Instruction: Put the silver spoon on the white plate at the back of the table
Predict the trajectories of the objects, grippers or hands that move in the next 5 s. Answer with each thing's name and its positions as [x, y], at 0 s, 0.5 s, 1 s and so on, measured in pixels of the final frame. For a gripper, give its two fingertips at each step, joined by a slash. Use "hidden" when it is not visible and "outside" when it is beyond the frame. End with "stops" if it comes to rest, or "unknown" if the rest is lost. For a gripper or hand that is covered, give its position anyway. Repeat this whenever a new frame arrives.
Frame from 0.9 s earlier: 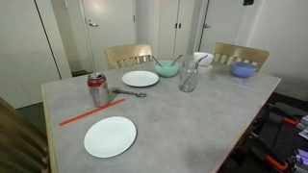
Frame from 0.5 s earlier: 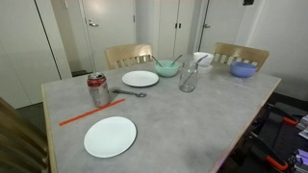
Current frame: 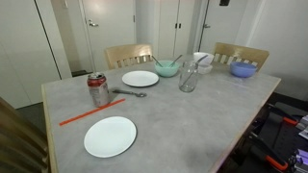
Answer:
gripper: [221, 4]/outside [179, 21]/[165, 19] [154, 41]/[141, 43] [148, 61]/[135, 65] [147, 60]/[134, 65] [140, 60]/[128, 67] [131, 72]/[120, 76] [129, 83]/[120, 87] [133, 87]/[126, 93] [138, 88]/[132, 94] [138, 89]/[133, 96]

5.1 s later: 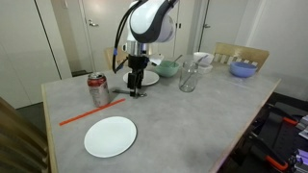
silver spoon: [130, 93] [130, 93] [130, 93] [130, 93] [130, 93] [131, 91] [131, 85] [125, 76] [128, 75] [134, 77] [137, 77]
gripper: [138, 89]/[133, 96] [138, 88]/[133, 96] [136, 89]/[132, 95] [135, 90]/[132, 96] [132, 93]/[130, 97] [133, 92]/[133, 93] [132, 86]/[131, 87] [126, 78]/[124, 79] [132, 74]/[130, 74] [139, 78]/[137, 79] [138, 78]/[136, 79]

